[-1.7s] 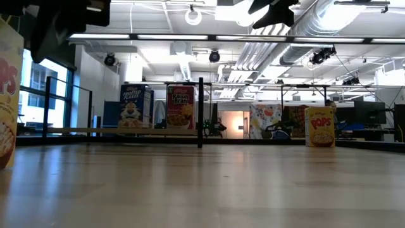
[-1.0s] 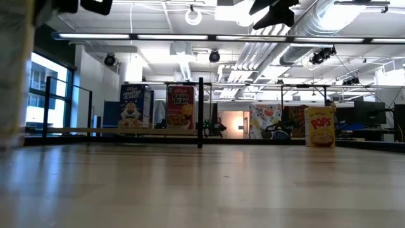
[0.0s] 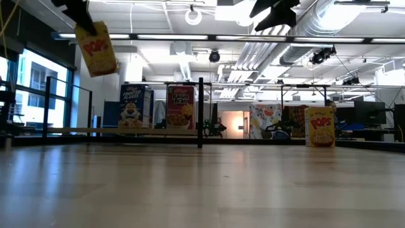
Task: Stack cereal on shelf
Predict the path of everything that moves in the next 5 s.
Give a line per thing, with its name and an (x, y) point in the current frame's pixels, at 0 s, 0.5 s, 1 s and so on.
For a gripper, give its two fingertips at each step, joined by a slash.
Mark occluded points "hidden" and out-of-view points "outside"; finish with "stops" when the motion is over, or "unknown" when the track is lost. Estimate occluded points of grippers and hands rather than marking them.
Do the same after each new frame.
yellow Pops cereal box: (96, 49) (98, 81) (99, 100) (101, 107) (102, 108) (105, 109) stops
robot's left gripper: (97, 33)/(97, 35) (109, 69)/(109, 70) (108, 87)/(107, 88) (106, 95)/(104, 96) (107, 95)/(106, 96) (108, 89)/(107, 92) (108, 81)/(107, 83) (123, 42)/(127, 39) (137, 11)/(137, 11) (137, 6)/(137, 6) (137, 6)/(137, 6)
robot's right gripper: (250, 18)/(255, 31) (249, 21)/(257, 33) (252, 24)/(259, 34) (257, 29)/(264, 39) (257, 29)/(264, 39) (257, 29)/(264, 39) (257, 29)/(264, 39) (257, 30)/(264, 39) (253, 27)/(260, 36) (266, 49)/(277, 53) (312, 95)/(318, 94)

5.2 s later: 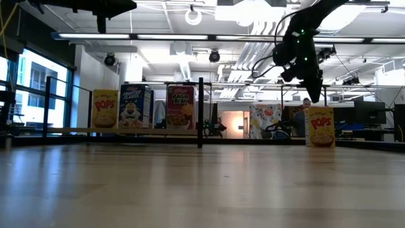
yellow Pops cereal box: (320, 127) (320, 127) (321, 126) (315, 110) (289, 74) (251, 43) (224, 44) (193, 48) (161, 50) (128, 52) (100, 70)
robot's left gripper: (137, 6)/(137, 6) (137, 6)/(137, 5) (137, 5)/(137, 5) (139, 10)/(139, 7) (161, 15)/outside (198, 29)/(195, 6) (216, 46)/(214, 21) (213, 50)/(211, 36) (182, 59)/(180, 49) (128, 52)/(130, 45) (98, 74)/(104, 72)
robot's right gripper: (314, 103)/(316, 102) (316, 113)/(316, 111) (317, 119)/(317, 117) (318, 107)/(319, 108) (302, 59)/(302, 63) (255, 21)/(255, 29) (236, 33)/(236, 41) (234, 29)/(233, 37) (267, 23)/(265, 42) (272, 35)/(273, 46) (269, 36)/(274, 47)

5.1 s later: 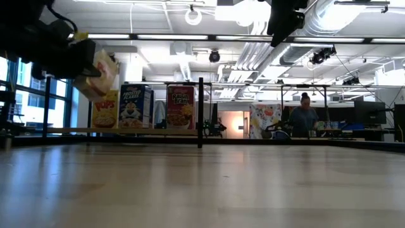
yellow Pops cereal box: (95, 74) (93, 91) (91, 101) (91, 103) (92, 104) (96, 99) (98, 97) (96, 100) stops
robot's left gripper: (93, 75)/(100, 73) (82, 91)/(89, 90) (87, 100)/(95, 98) (86, 106)/(94, 105) (88, 107)/(99, 107) (93, 103)/(106, 103) (94, 97)/(107, 98) (94, 84)/(107, 84) (94, 56)/(107, 55) (117, 18)/(118, 17) (110, 61)/(110, 61)
robot's right gripper: (269, 36)/(273, 47) (267, 35)/(272, 47) (259, 32)/(265, 44) (259, 32)/(265, 44) (259, 32)/(265, 44) (259, 32)/(265, 44) (258, 31)/(263, 43) (256, 32)/(262, 43) (256, 32)/(262, 43) (255, 34)/(262, 43) (254, 34)/(261, 43)

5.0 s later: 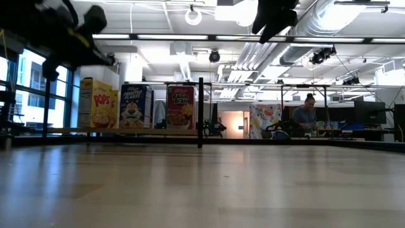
robot's left gripper: (110, 61)/(110, 61) (105, 93)/(105, 93) (101, 103)/(101, 103) (98, 113)/(98, 113) (87, 111)/(87, 111) (79, 110)/(79, 110) (82, 110)/(82, 110) (97, 61)/(97, 61) (99, 13)/(99, 13) (99, 11)/(99, 11) (103, 32)/(103, 32)
robot's right gripper: (254, 34)/(261, 43) (252, 34)/(259, 42) (250, 32)/(257, 41) (250, 32)/(257, 41) (250, 32)/(257, 41) (250, 32)/(257, 41) (250, 32)/(257, 41) (270, 40)/(273, 48) (264, 36)/(264, 37) (270, 28)/(270, 28) (276, 31)/(276, 31)

